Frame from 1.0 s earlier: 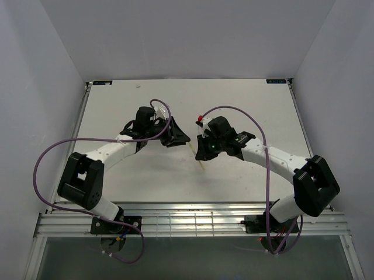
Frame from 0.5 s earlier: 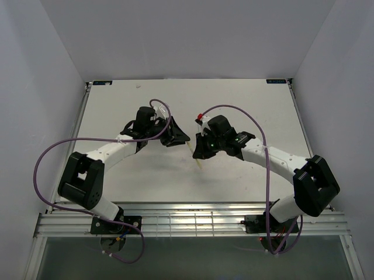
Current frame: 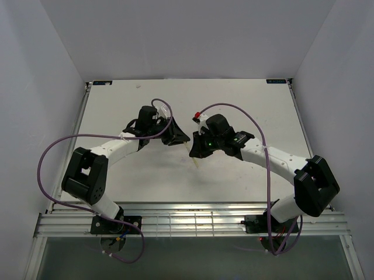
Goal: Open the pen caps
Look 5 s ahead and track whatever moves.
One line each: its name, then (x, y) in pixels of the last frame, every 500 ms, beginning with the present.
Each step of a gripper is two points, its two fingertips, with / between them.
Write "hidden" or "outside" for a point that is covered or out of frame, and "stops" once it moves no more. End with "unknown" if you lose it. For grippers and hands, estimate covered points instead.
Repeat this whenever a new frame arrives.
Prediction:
yellow pen: (192, 155) (190, 155) (188, 154) (189, 155) (193, 154) (204, 143) (223, 130) (236, 133) stops
pale translucent pen cap: (185, 143) (183, 142) (182, 142) hidden hidden hidden hidden hidden (156, 123) stops
robot's left gripper: (187, 141)/(190, 139) (188, 141)/(188, 141) (186, 141)/(187, 140) (180, 130)/(180, 130) (166, 117)/(166, 116) (159, 118)/(159, 118) (154, 126)/(155, 126) (153, 125)/(154, 124) stops
robot's right gripper: (190, 154)/(190, 154) (187, 155)/(190, 153) (184, 153)/(185, 152) (183, 142)/(183, 141) (186, 159)/(186, 159) (199, 144)/(200, 144) (221, 129)/(222, 129) (234, 130)/(235, 130) (234, 129)/(235, 129) (233, 132)/(234, 132) (231, 132)/(233, 132)

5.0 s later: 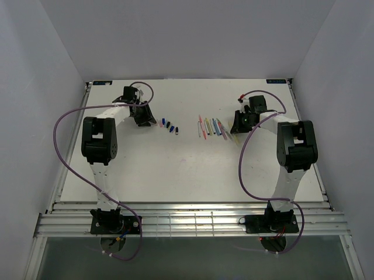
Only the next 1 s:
robot's right gripper: (231, 132)/(232, 132) (229, 133)/(234, 133) (231, 135)/(246, 136)

